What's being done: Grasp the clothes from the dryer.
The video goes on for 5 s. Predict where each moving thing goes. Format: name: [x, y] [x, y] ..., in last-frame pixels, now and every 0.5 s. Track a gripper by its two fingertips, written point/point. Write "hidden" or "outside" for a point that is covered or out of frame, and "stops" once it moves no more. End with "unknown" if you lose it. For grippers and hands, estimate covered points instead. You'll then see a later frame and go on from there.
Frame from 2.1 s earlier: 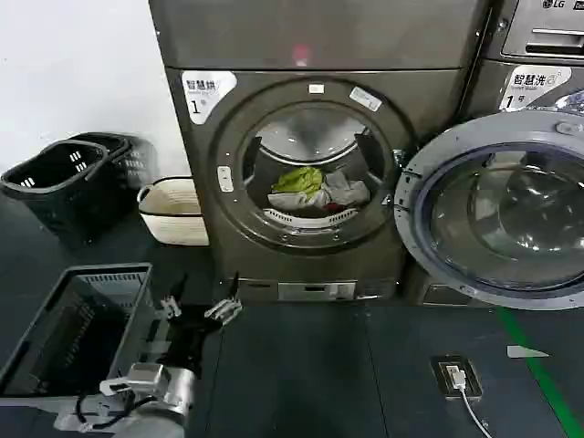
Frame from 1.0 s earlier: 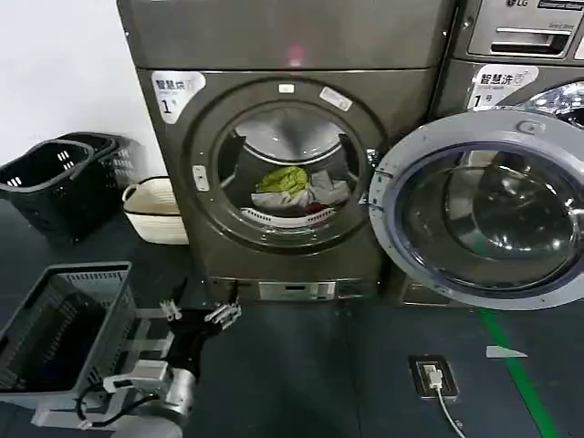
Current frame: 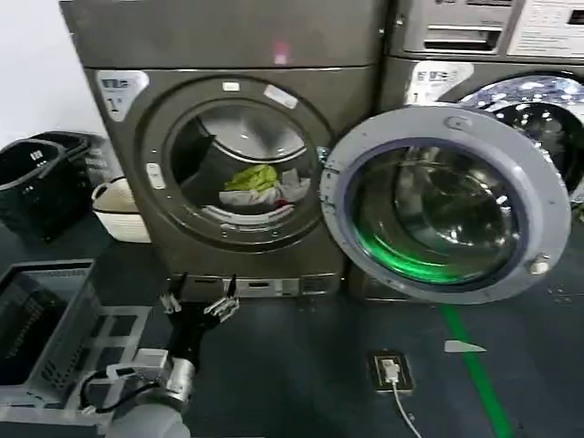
white garment with red print: [270, 191] [269, 192] [268, 200] [270, 212] [272, 222] [272, 229] stops
black two-finger gripper: [186, 272]/[235, 274] [184, 269]/[233, 271] [183, 265]/[232, 266] [184, 264]/[232, 265] [183, 265]/[232, 266] [186, 259]/[234, 261] [195, 241]/[239, 242] [209, 212]/[247, 215] [225, 208]/[259, 215] [241, 204]/[272, 215] [255, 221]/[278, 233]

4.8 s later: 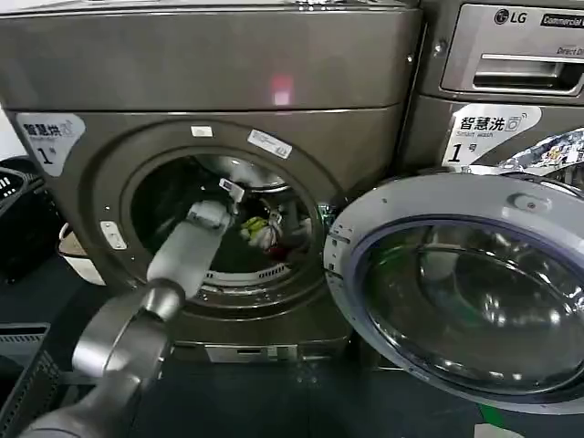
white garment with red print: [273, 233] [273, 233] [273, 233] [273, 233] [273, 233] [273, 233] [274, 234] [275, 235] [278, 237] [272, 231] [264, 224]
black two-finger gripper: [251, 207]/[278, 220] [257, 238]/[276, 247] [245, 248]/[269, 250] [238, 251]/[263, 250] [238, 252]/[261, 250] [242, 251]/[262, 250] [250, 249]/[263, 249] [257, 247]/[264, 248] [264, 240]/[270, 242] [256, 220]/[261, 221] [244, 196]/[249, 197]

